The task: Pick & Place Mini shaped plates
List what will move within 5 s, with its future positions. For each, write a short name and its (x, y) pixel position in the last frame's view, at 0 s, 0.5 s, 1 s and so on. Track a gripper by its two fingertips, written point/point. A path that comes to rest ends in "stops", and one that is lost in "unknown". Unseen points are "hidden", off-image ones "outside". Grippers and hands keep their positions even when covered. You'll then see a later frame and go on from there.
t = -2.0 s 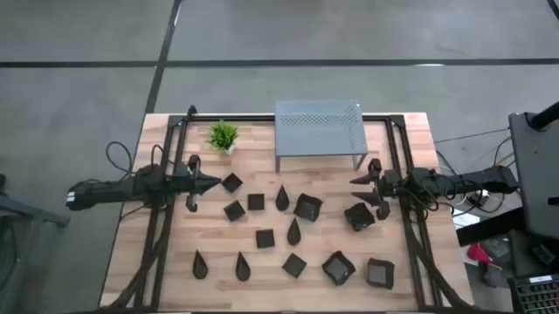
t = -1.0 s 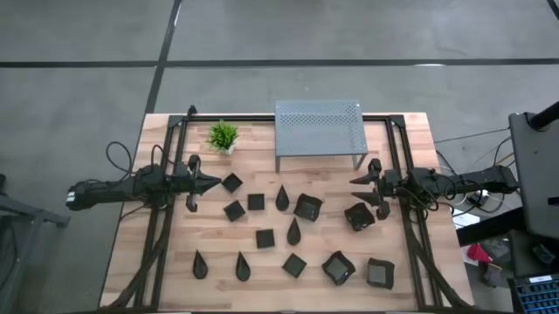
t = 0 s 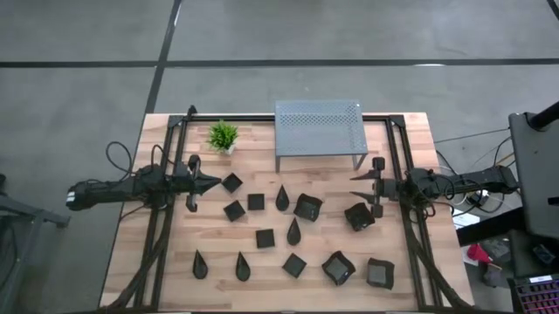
black wavy square bowl: (359, 216) (359, 216) (359, 216) (359, 216) (359, 216) (359, 216) (359, 216) (359, 216) (357, 216) (354, 216) (348, 208)
robot's right gripper: (349, 192)/(349, 180) (352, 190)/(349, 182) (357, 166)/(353, 167) (348, 214)/(348, 212) (365, 239)/(363, 230) (362, 235)/(360, 227) (367, 234)/(366, 227) (365, 232)/(363, 226) (365, 230)/(364, 227) (359, 230)/(359, 230) (351, 219)/(351, 218)

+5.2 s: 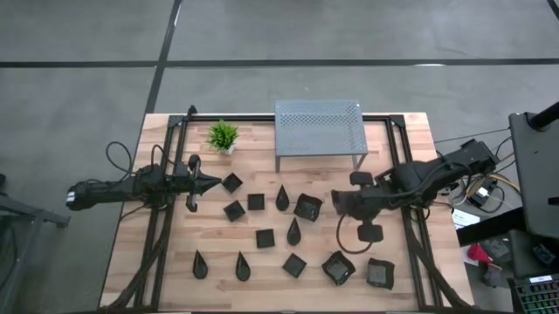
black wavy square bowl: (345, 202) (344, 161) (346, 147) (347, 133) (348, 121) stops
robot's right gripper: (350, 213)/(350, 213) (349, 174)/(349, 174) (352, 148)/(352, 148) (352, 136)/(352, 136) (352, 132)/(352, 132) (351, 133)/(351, 133) (351, 133)/(351, 131) (355, 133)/(355, 128) (352, 171)/(352, 167) (362, 222)/(361, 215) (375, 273)/(374, 260)

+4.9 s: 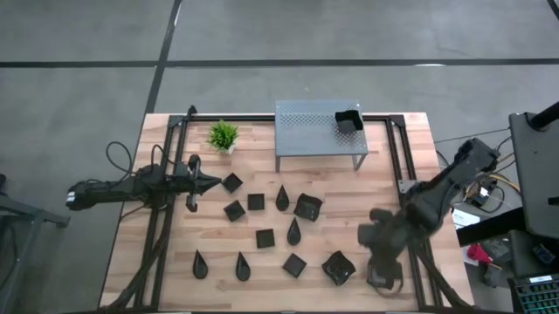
black wavy square bowl: (380, 273) (380, 273) (380, 273) (380, 273) (381, 272) (383, 263) (376, 240) (363, 209) (359, 174) (353, 138) (349, 115)
robot's right gripper: (372, 263)/(371, 250) (381, 301)/(381, 289) (376, 298)/(377, 287) (377, 291)/(378, 282) (380, 287)/(381, 285) (386, 277)/(386, 277) (380, 254)/(380, 254) (366, 220)/(366, 219) (358, 185)/(358, 185) (349, 143)/(349, 143) (336, 123)/(336, 123)

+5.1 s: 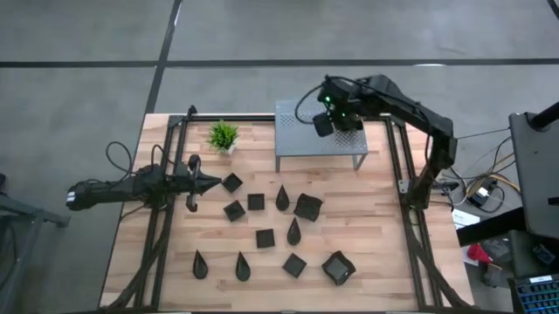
robot's right gripper: (336, 121)/(336, 121) (340, 114)/(340, 114) (342, 115)/(342, 115) (346, 121)/(346, 121) (346, 120)/(347, 120) (340, 117)/(348, 114) (330, 125)/(336, 120) (319, 139)/(324, 134) (312, 152)/(316, 146) (310, 176)/(314, 169) (308, 192)/(311, 185)

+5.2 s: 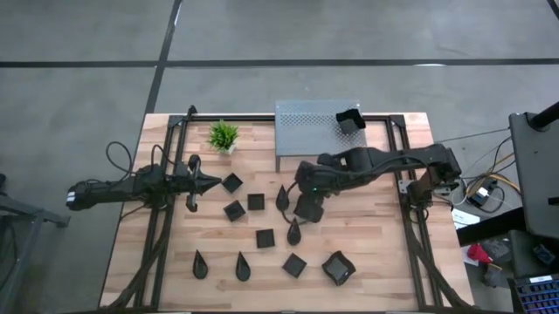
robot's right gripper: (302, 196)/(305, 189) (307, 209)/(309, 203) (303, 214)/(306, 206) (304, 223)/(306, 215) (308, 225)/(310, 218) (304, 227)/(306, 220) (305, 224)/(307, 217) (305, 221)/(307, 215) (307, 220)/(309, 215) (307, 216)/(308, 214) (303, 214)/(303, 214)

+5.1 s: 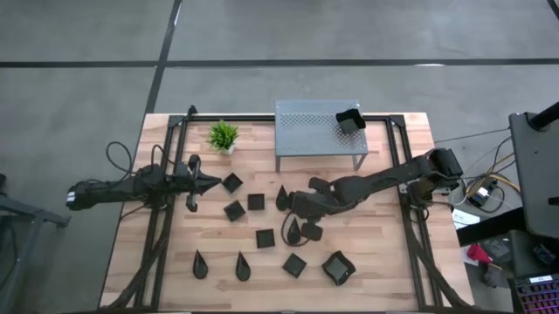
black wavy square bowl: (301, 203) (318, 163) (336, 128) (346, 117) (348, 118) stops
robot's right gripper: (302, 212)/(302, 212) (310, 180)/(310, 180) (327, 133)/(327, 133) (338, 119)/(338, 119) (344, 125)/(344, 125) (342, 123)/(342, 122) (343, 122)/(343, 121) (338, 125)/(345, 121) (327, 137)/(335, 132) (319, 174)/(324, 168) (326, 235)/(331, 228)

